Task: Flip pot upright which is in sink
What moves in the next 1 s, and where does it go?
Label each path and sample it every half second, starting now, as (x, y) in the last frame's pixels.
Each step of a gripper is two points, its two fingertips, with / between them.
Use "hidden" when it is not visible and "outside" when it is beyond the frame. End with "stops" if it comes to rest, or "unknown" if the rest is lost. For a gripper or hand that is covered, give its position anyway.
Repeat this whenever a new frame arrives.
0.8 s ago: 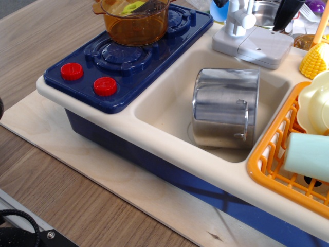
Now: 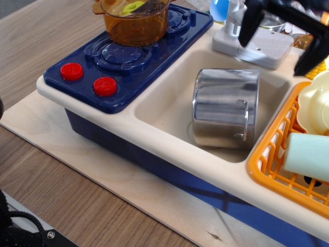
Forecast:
black robot gripper: (243, 46)/(296, 75) (220, 64)/(266, 94) (199, 74)/(236, 94)

